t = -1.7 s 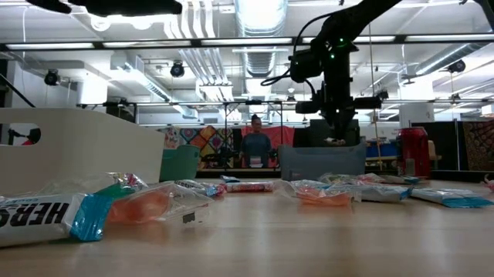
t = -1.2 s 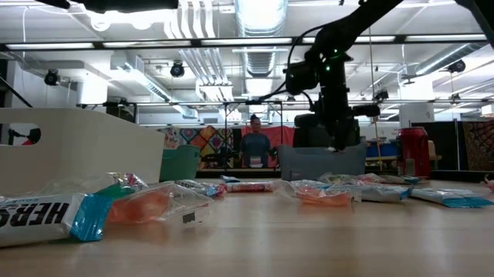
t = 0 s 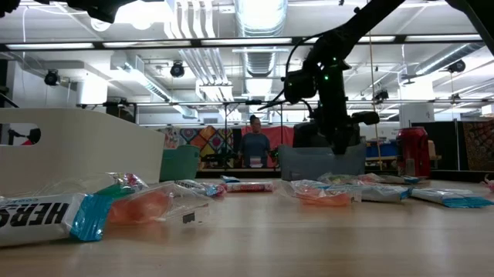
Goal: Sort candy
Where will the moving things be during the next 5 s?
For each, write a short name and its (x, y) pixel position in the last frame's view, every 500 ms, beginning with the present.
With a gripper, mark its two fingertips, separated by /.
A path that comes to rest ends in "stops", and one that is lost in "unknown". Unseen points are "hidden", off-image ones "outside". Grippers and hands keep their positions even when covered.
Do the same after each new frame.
robot's left gripper: outside outside outside outside outside outside outside (157, 1)/outside outside (219, 23)/(219, 18) (234, 90)/(236, 88)
robot's right gripper: (342, 157)/(343, 157) (344, 163)/(345, 163) (336, 164)/(337, 164) (334, 165)/(335, 164) (334, 164)/(335, 164) (331, 164)/(338, 163) (318, 146)/(328, 145) (315, 87)/(321, 89) (334, 49)/(333, 56) (357, 55)/(354, 60) (360, 57)/(357, 61)

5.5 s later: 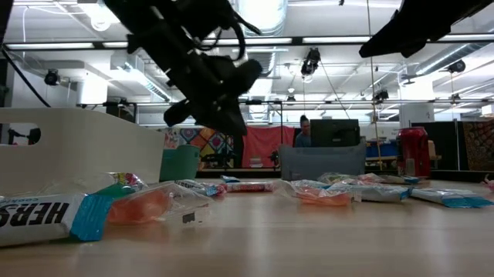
white and blue Hershey's bar: (230, 179) (230, 179) (230, 179) (230, 179) (232, 178) (229, 172) (227, 143) (198, 126) (160, 128) hidden hidden
robot's left gripper: (239, 136)/(244, 134) (228, 166)/(242, 167) (225, 171)/(239, 172) (226, 183)/(239, 186) (234, 184)/(234, 184) (219, 174)/(219, 174) (222, 155)/(222, 155) (178, 104)/(178, 104) (149, 136)/(149, 136) (149, 147)/(149, 147) (149, 147)/(150, 147)

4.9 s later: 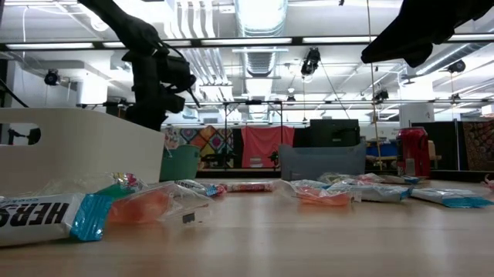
robot's left gripper: (151, 147)/(152, 147) (144, 145)/(147, 146) (163, 125)/(165, 124) (187, 60)/(189, 56) (188, 50)/(190, 45) (202, 61)/(204, 56) (203, 65)/(206, 60) (204, 65)/(207, 60) (205, 64)/(207, 59) (205, 63)/(208, 58) (212, 54)/(215, 48)
robot's right gripper: (364, 57)/(364, 60) (364, 57)/(364, 60) (364, 69)/(365, 73) (380, 117)/(382, 119) (377, 141)/(379, 142) (366, 137)/(372, 139) (356, 145)/(366, 146) (350, 165)/(360, 164) (368, 170)/(381, 168) (370, 183)/(380, 180) (377, 180)/(377, 180)

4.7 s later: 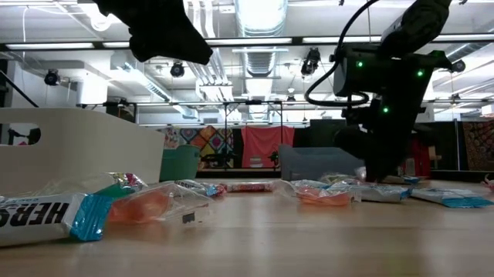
pink gummy in clear wrapper: (368, 175) (368, 170) (335, 119) (277, 59) (275, 62) (271, 56) (182, 69) hidden hidden hidden hidden
robot's left gripper: (208, 59)/(211, 54) (213, 53)/(216, 46) (221, 32)/(222, 23) (240, 47)/(248, 26) (268, 53)/(280, 34) (273, 40)/(273, 39) (217, 40)/(217, 40) (109, 103)/(109, 103) (103, 119)/(104, 119) (121, 109)/(120, 106) (144, 75)/(142, 69)
robot's right gripper: (373, 181)/(377, 180) (377, 173)/(378, 173) (341, 119)/(341, 119) (286, 74)/(286, 74) (284, 77)/(284, 77) (284, 75)/(283, 75) (283, 72)/(284, 76) (283, 73)/(285, 78) (299, 87)/(304, 94) (304, 100)/(303, 103) (303, 136)/(298, 133)

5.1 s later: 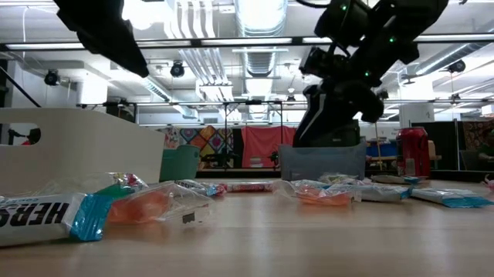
thin pale wrapped candy: (269, 184) (269, 184) (268, 183) (266, 182) (264, 181) (286, 148) (303, 122) hidden hidden hidden hidden
robot's left gripper: (146, 74)/(144, 68) (149, 72)/(148, 67) (149, 71)/(147, 67) (149, 71)/(147, 66) (154, 68)/(154, 64) (164, 61)/(165, 59) (166, 57)/(166, 58) stops
robot's right gripper: (303, 140)/(298, 137) (288, 167)/(282, 162) (283, 181)/(275, 176) (282, 188)/(276, 185) (277, 184)/(277, 184) (269, 125)/(269, 125) (316, 129)/(317, 129) (324, 151)/(325, 151) (326, 162)/(327, 162) (327, 161)/(328, 161) (323, 162)/(329, 161)

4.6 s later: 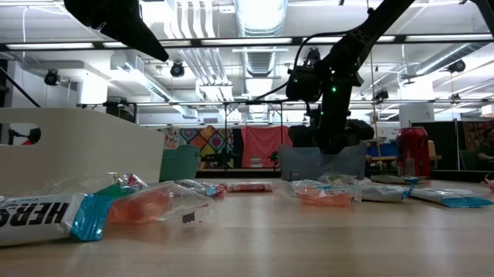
white and blue Hershey's bar: (193, 189) (193, 189) (193, 189) (193, 189) (193, 189) (193, 189) (193, 189) (192, 188) (192, 167) (195, 115) (198, 64)
robot's left gripper: (166, 57)/(166, 58) (166, 57)/(166, 58) (171, 53)/(172, 51) (184, 56)/(184, 51) (189, 89)/(186, 85) (203, 142)/(197, 147) (188, 181)/(181, 193) (189, 186)/(182, 197) (192, 188)/(190, 191) (210, 148)/(208, 149) (207, 60)/(205, 59)
robot's right gripper: (327, 161)/(328, 161) (322, 161)/(330, 160) (309, 134)/(319, 134) (315, 89)/(321, 92) (351, 95)/(354, 100) (352, 97)/(354, 101) stops

